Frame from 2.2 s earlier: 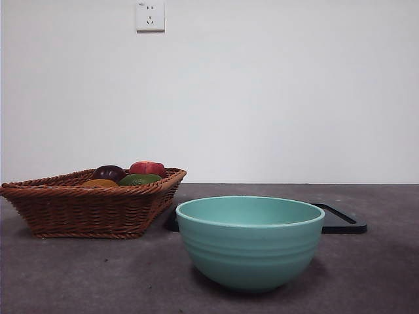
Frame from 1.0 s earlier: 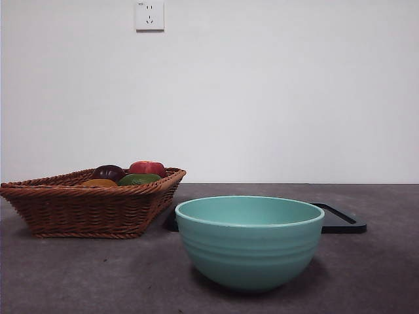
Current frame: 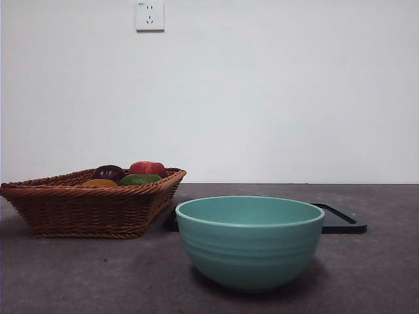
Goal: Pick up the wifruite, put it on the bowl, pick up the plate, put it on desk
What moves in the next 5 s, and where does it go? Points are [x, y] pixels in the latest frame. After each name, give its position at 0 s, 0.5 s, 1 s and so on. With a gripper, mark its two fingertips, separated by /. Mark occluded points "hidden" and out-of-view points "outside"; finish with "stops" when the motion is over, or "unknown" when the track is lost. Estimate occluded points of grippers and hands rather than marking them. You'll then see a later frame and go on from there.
orange fruit: [100, 195] [100, 195] [100, 195] [100, 195] [100, 195] [100, 195] [100, 195] [99, 195] [102, 162] [140, 116] [216, 165]
left gripper: outside outside outside outside outside [53, 121]/[106, 104] [71, 178]/[122, 173] [79, 196]/[122, 193] [83, 161]/[123, 161] [118, 110]/[170, 111] [196, 159]/[253, 162]

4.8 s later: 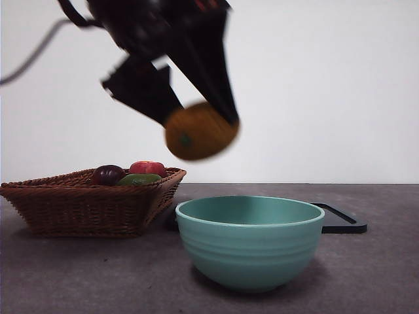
orange fruit: [201, 131] [242, 222] [258, 238] [261, 239] [261, 239] [261, 239] [261, 239] [260, 240] [259, 241] hidden hidden
teal bowl: [250, 242] [250, 242] [250, 242] [250, 242] [250, 242] [250, 242] [250, 242] [250, 242] [248, 238] [238, 214] [244, 155]
left gripper: [178, 126]/[236, 124] [226, 216]/[282, 225] [234, 227]/[288, 233] [229, 92]/[276, 68] [83, 10]/[124, 0] [46, 36]/[68, 0] [38, 42]/[56, 0] [38, 42]/[56, 0] [38, 42]/[56, 0] [40, 41]/[58, 0] [43, 40]/[61, 0]
right gripper: outside outside outside outside outside outside [382, 33]/[410, 60] [300, 167]/[342, 188] [283, 215]/[305, 222] [275, 192]/[286, 196] [276, 143]/[284, 146]

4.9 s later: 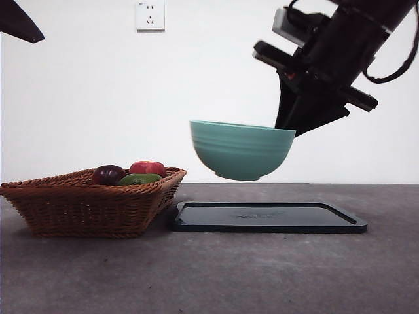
teal bowl: [242, 150] [253, 192] [255, 199] stops
left gripper: [43, 40]/[60, 0] [45, 39]/[63, 0] [45, 38]/[63, 0] [53, 35]/[70, 0] [61, 30]/[78, 0] [65, 28]/[82, 0] [66, 28]/[83, 0] [102, 38]/[124, 2] [201, 70]/[230, 45] [238, 146]/[267, 135] [252, 185]/[281, 181]
right gripper: [276, 138]/[283, 141] [281, 181]/[287, 183] [280, 183]/[287, 185] [301, 90]/[317, 98] [350, 19]/[367, 29] [394, 20]/[409, 39] [401, 27]/[417, 48] stops

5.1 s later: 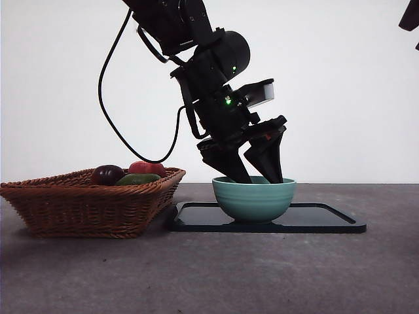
orange fruit: hidden hidden hidden [203, 49] [108, 53] [95, 159] [99, 191] [102, 194] stops
left gripper: [254, 190]/[283, 188] [244, 201]/[270, 199] [237, 171]/[264, 169] [186, 45]/[226, 43] [86, 48]/[133, 49] [78, 155]/[118, 157] [81, 168]/[121, 165] [78, 135]/[124, 126] [74, 66]/[112, 46] [61, 18]/[88, 0] [61, 18]/[88, 0]
right gripper: [401, 27]/[417, 48] [401, 27]/[417, 48] [401, 27]/[417, 48] [401, 27]/[417, 48] [399, 27]/[415, 48] [399, 27]/[415, 48] [398, 26]/[414, 47] [397, 25]/[412, 46] [392, 23]/[408, 44] [390, 22]/[406, 43] [376, 20]/[397, 42]

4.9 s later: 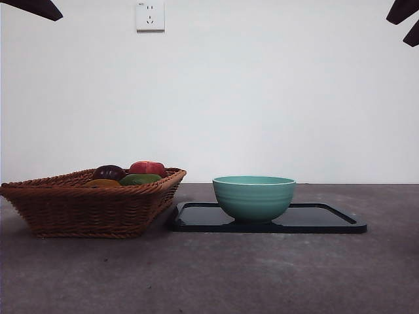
teal bowl: [254, 199] [254, 199] [254, 199] [254, 199] [258, 151] [283, 76] [268, 175] [255, 234] [252, 242] stops
right gripper: [389, 21]/[405, 43] [325, 20]/[363, 43] [283, 114]/[315, 124] [283, 172]/[296, 176] [288, 144]/[294, 146] [320, 67]/[331, 70] [301, 155]/[313, 157] [292, 217]/[303, 214] [277, 208]/[313, 210] [283, 60]/[318, 73] outside

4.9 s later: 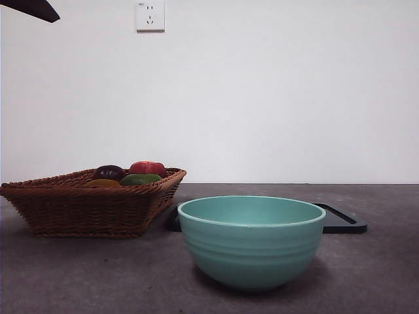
left gripper: [58, 20]/[85, 0] [58, 20]/[85, 0] [62, 7]/[89, 0] outside outside outside outside outside outside outside outside

